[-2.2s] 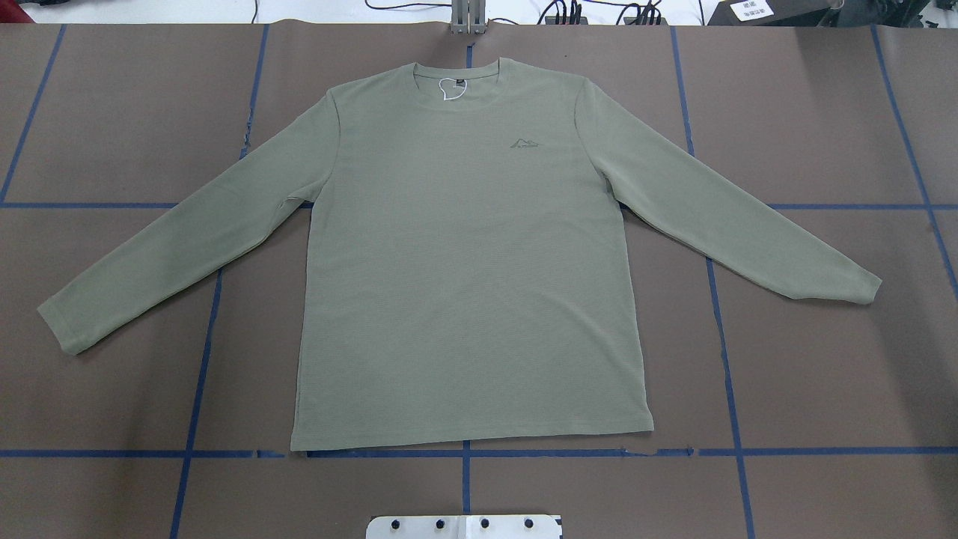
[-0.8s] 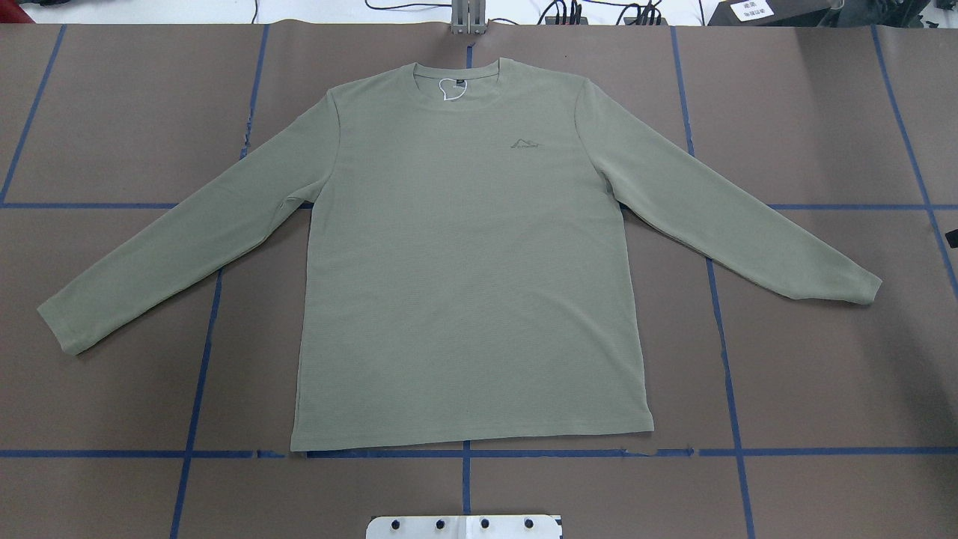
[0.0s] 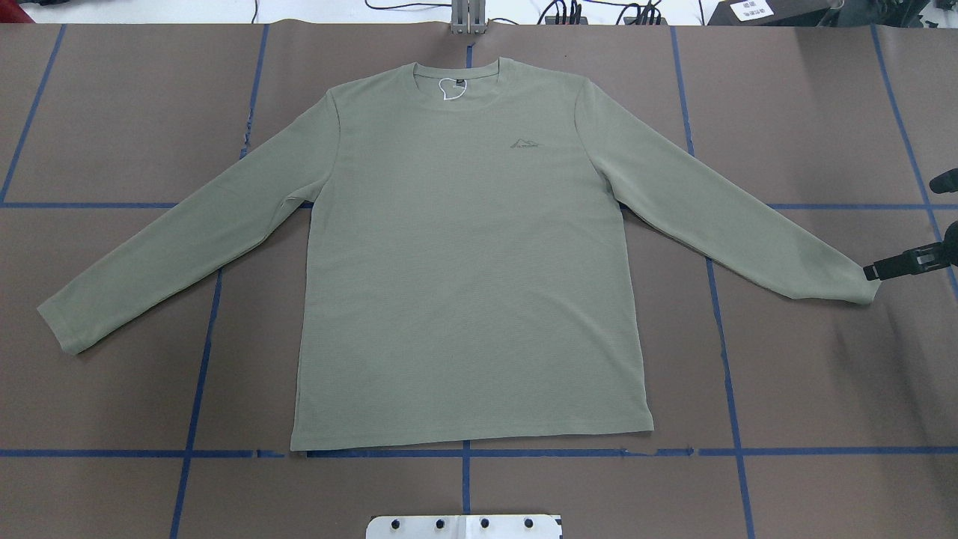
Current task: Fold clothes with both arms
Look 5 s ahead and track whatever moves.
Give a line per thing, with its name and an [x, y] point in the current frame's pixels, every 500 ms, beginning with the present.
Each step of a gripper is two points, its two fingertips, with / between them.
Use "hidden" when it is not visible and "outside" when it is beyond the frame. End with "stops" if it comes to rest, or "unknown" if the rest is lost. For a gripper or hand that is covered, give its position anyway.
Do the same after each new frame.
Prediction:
green long-sleeve shirt: [463, 252] [463, 252] [463, 252] [463, 252] [460, 251] [456, 251] [451, 250] [443, 250] [439, 253] stops
robot's right gripper: [867, 273]/[914, 261] [849, 292]/[894, 283] [844, 295]/[886, 286] [844, 295]/[863, 291] [842, 284]/[844, 283] [788, 244]/[790, 243] [682, 164]/[685, 164] [550, 102]/[553, 102] [417, 118]/[420, 118] [365, 173]/[368, 172] [349, 195]/[352, 194]

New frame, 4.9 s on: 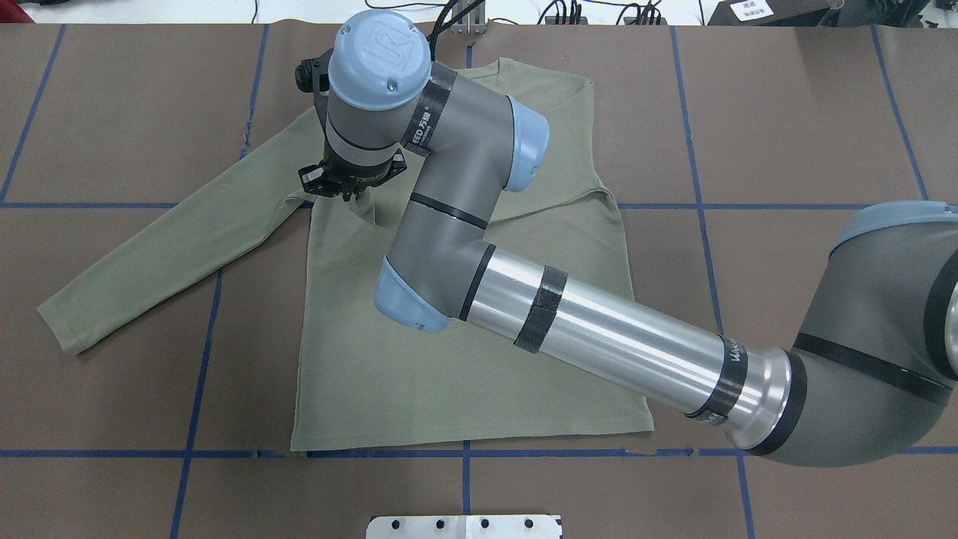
robot's left gripper: outside outside outside outside outside outside outside outside outside outside outside/[45, 253]
robot's right gripper: [348, 195]/[351, 194] [339, 197]/[345, 195] [262, 232]/[310, 220] [280, 222]/[339, 209] [321, 219]/[375, 207] [320, 235]/[372, 224] [307, 256]/[361, 245] [301, 264]/[354, 254] [269, 278]/[326, 269] [284, 259]/[346, 252] [428, 217]/[490, 216]

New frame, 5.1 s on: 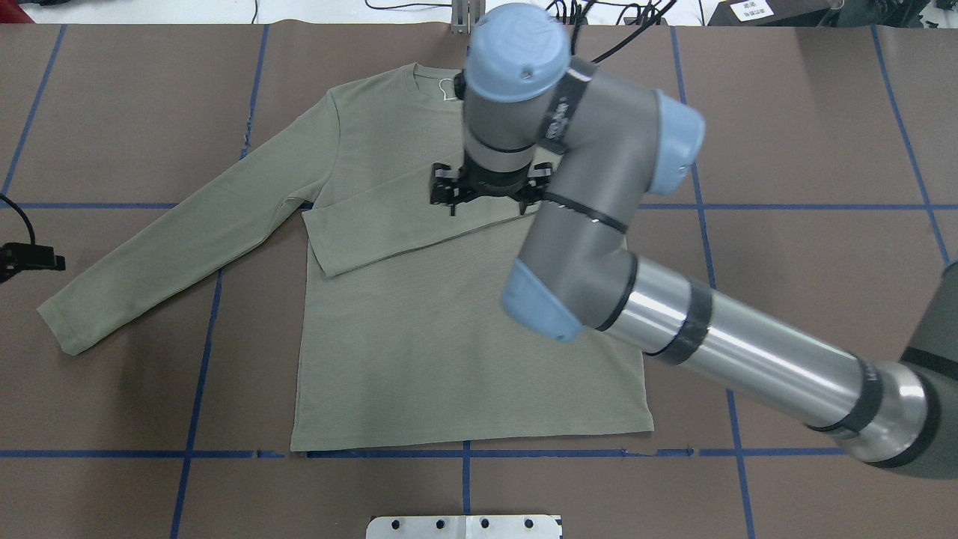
green long-sleeve shirt: [434, 258] [434, 258] [434, 258] [434, 258] [434, 258] [434, 258] [434, 258] [435, 258] [441, 257] [449, 255] [454, 253]
robot's left gripper: [3, 269]/[58, 262] [44, 325]/[95, 308] [35, 328]/[87, 312] [29, 325]/[82, 311] [34, 329]/[84, 316] [37, 329]/[82, 318] [58, 324]/[69, 321] [73, 317]/[75, 317] [130, 279]/[132, 279] [186, 166]/[188, 165] [263, 82]/[264, 81]
robot's right gripper: [452, 211]/[514, 210] [586, 197]/[648, 191] [633, 199]/[695, 193] [637, 200]/[699, 193] [638, 201]/[700, 194] [638, 199]/[700, 193] [638, 199]/[700, 193] [645, 197]/[706, 192] [699, 219]/[762, 213] [792, 229]/[856, 222] [836, 236]/[899, 231]

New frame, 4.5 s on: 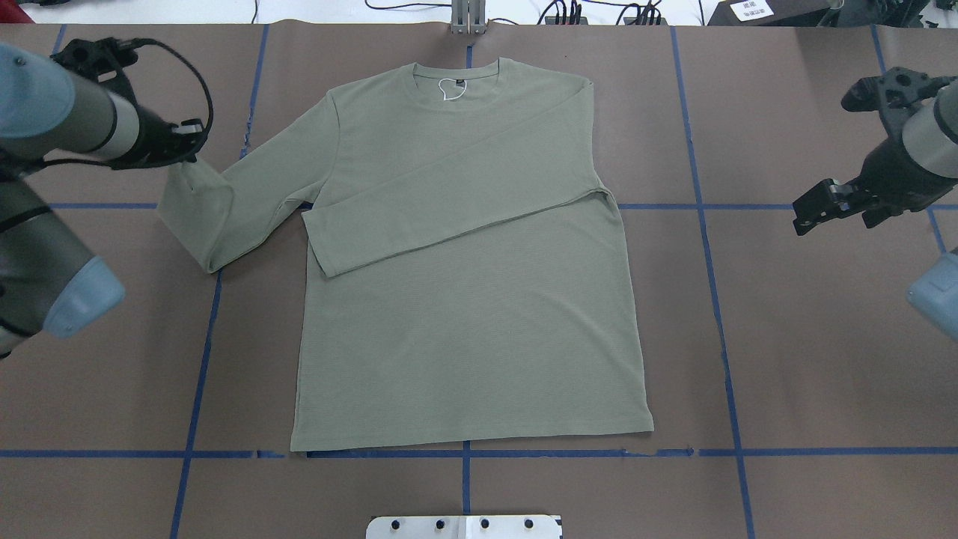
robot's left gripper: [188, 161]/[190, 160] [268, 79]/[270, 78] [403, 84]/[404, 83] [507, 114]/[509, 113] [565, 171]/[567, 171] [581, 215]/[583, 214] [587, 228]/[594, 225] [584, 233]/[635, 213] [497, 254]/[558, 240] [392, 278]/[455, 273] [348, 282]/[414, 278]
robot's right gripper: [796, 229]/[860, 222] [836, 236]/[900, 231] [846, 238]/[910, 234] [851, 240]/[915, 237] [852, 239]/[916, 237] [852, 239]/[916, 237] [849, 237]/[914, 235] [844, 233]/[907, 231] [804, 233]/[864, 232] [702, 275]/[759, 277] [600, 271]/[656, 271]

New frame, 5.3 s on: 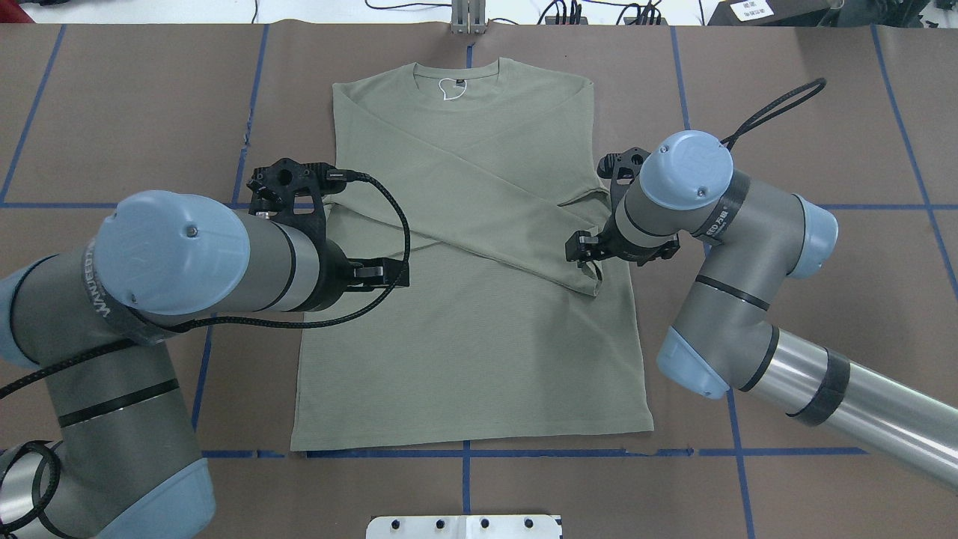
robot's left gripper: [330, 281]/[397, 278] [329, 280]/[395, 277] [329, 280]/[396, 277] [331, 279]/[397, 277] [333, 279]/[400, 277] [335, 281]/[402, 277] [332, 282]/[398, 279] [312, 290]/[377, 287] [291, 298]/[354, 296] stops
robot's right gripper: [581, 262]/[635, 260] [571, 252]/[624, 249] [571, 243]/[623, 238] [574, 238]/[626, 233] [588, 232]/[640, 226] [616, 236]/[667, 228] [621, 250]/[674, 244] [608, 322]/[664, 319] [610, 380]/[667, 381] [619, 391]/[676, 395] [625, 408]/[683, 410]

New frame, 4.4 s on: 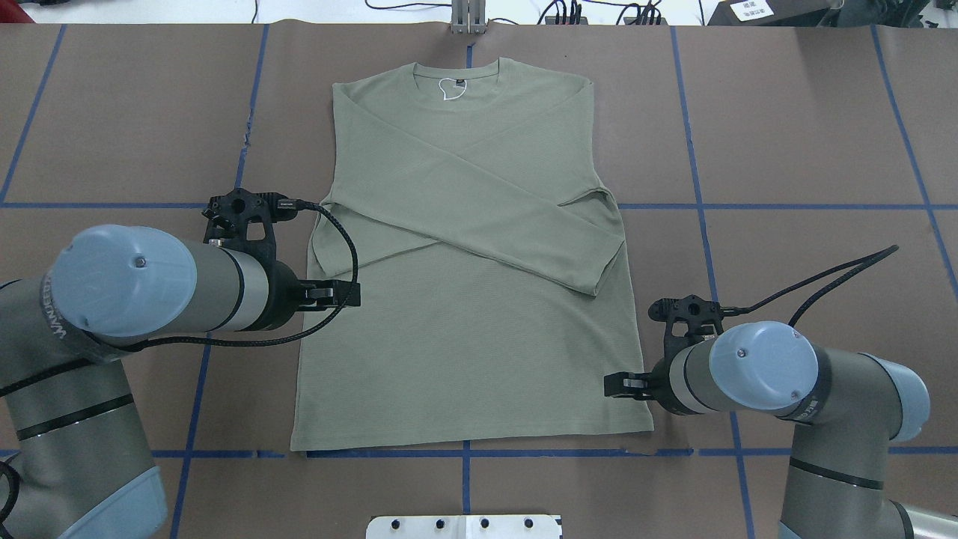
robot's left gripper: [289, 300]/[351, 297] [288, 300]/[351, 297] [288, 300]/[351, 297] [289, 300]/[352, 297] [292, 306]/[355, 303] [292, 308]/[355, 305] [291, 308]/[354, 305] [290, 308]/[354, 305] [279, 345]/[339, 336] [288, 420]/[347, 406] [284, 428]/[338, 415]
robot's right gripper: [616, 390]/[673, 393] [625, 404]/[683, 407] [620, 415]/[679, 417] [602, 423]/[661, 424] [603, 421]/[662, 422] [609, 421]/[666, 422] [624, 421]/[648, 422] [633, 420]/[635, 420] [623, 417]/[625, 417] stops

